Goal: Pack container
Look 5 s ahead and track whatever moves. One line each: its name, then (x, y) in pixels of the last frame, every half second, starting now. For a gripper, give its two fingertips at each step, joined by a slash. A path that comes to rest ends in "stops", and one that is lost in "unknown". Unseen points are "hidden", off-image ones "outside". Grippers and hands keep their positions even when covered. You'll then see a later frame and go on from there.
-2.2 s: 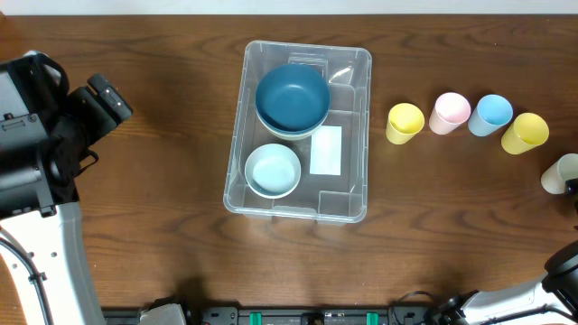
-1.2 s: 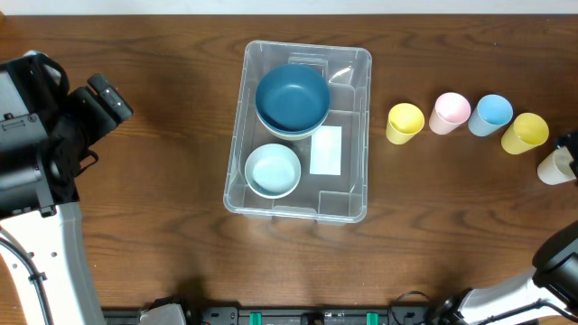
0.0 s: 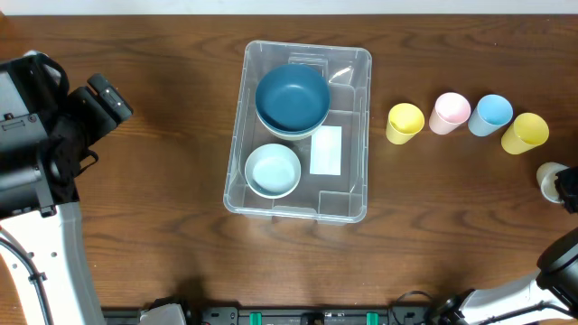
cream cup: (554, 182) (546, 158) (475, 107) (329, 125) (326, 138) (323, 150) (320, 162) (322, 151) stops
robot's right gripper: (566, 198)/(569, 203) (563, 181)/(563, 181) (475, 123)/(475, 123) (352, 144)/(352, 144) (346, 169)/(346, 169) (336, 178)/(336, 178) (330, 167)/(342, 168) (322, 162)/(343, 163) (335, 105)/(367, 108) (505, 92)/(535, 115) (544, 122)/(569, 148)

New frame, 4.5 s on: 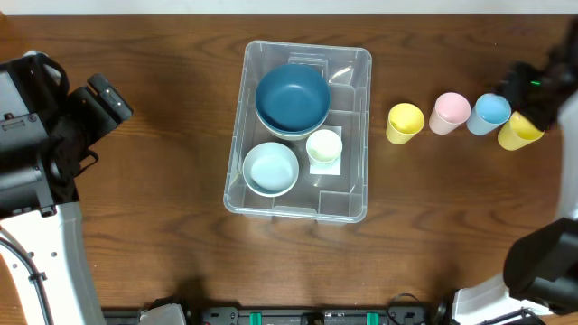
yellow cup: (522, 129) (521, 129) (524, 129) (534, 129) (454, 133) (374, 136) (330, 138) (326, 143) stops
robot's right gripper: (505, 92)/(535, 115) (544, 122)/(569, 148) (533, 151)/(534, 152) (546, 134)/(546, 134) (359, 123)/(359, 123) (340, 138)/(340, 138) (354, 135)/(354, 135) (343, 138)/(356, 137) (390, 104)/(424, 110) (505, 100)/(532, 122) (493, 124)/(499, 130)

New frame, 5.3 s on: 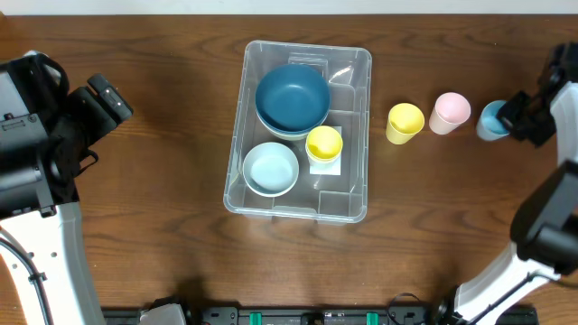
blue cup: (497, 121) (423, 79) (332, 121) (326, 138) (324, 143) stops
pink cup: (450, 113) (450, 113) hidden (450, 113) (450, 113) (450, 113) (451, 101) (452, 90) (444, 85) (395, 108) (346, 132)
robot's right gripper: (514, 130)/(514, 130) (429, 92)/(429, 92) (343, 129)/(343, 129) (345, 132)/(359, 131) (401, 96)/(439, 104) (483, 99)/(513, 118) (460, 111)/(478, 121) (472, 127)/(472, 127) (444, 81)/(444, 81) (338, 125)/(338, 125) (326, 132)/(347, 129)

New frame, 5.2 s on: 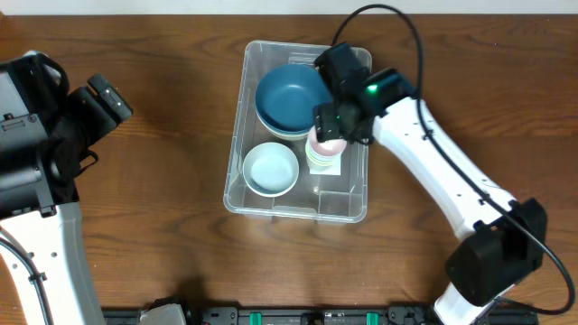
pink cup: (326, 141) (324, 140) (323, 140) (322, 140) (322, 140) (322, 140) (322, 140) (312, 141) (316, 143) (319, 145) (321, 146)
yellow cup: hidden hidden (405, 123) (405, 125) (405, 127) (408, 131) (337, 108) (312, 135) (316, 138) (320, 141) (322, 142)
robot's right gripper: (329, 126)/(364, 124) (424, 97)/(463, 110) (416, 121)/(434, 127) (425, 128)/(425, 128) (419, 129)/(432, 133) (425, 135)/(425, 135) (356, 110)/(356, 110) (331, 127)/(331, 127) (320, 131)/(344, 125) (362, 98)/(407, 97) (359, 97)/(409, 100)

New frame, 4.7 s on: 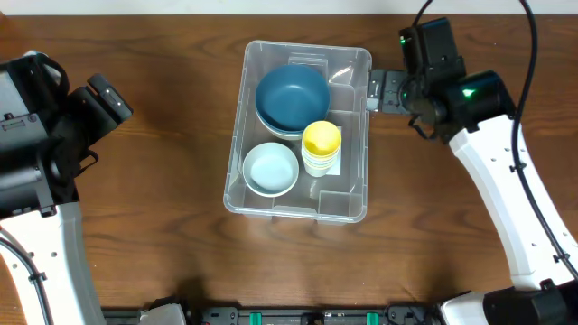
robot's left gripper: (66, 122)/(114, 90) (66, 122)/(114, 90) (66, 122)/(114, 90) (66, 122)/(114, 90) (66, 122)/(114, 90) (66, 122)/(114, 90) (66, 122)/(114, 90) (66, 122)/(114, 90) (81, 109)/(134, 87) (129, 154)/(180, 147) (150, 190)/(196, 185)
robot's right gripper: (377, 89)/(429, 94) (356, 103)/(406, 105) (375, 93)/(431, 89) (475, 152)/(540, 165) (446, 193)/(497, 205) (433, 202)/(480, 213) (430, 207)/(475, 218) stops

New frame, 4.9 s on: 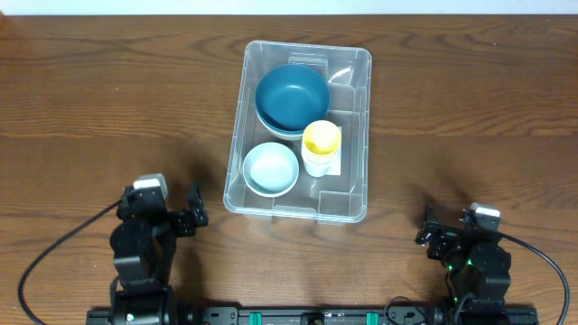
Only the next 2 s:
robot's left gripper: (148, 186)/(195, 181) (155, 196)/(200, 192) stops

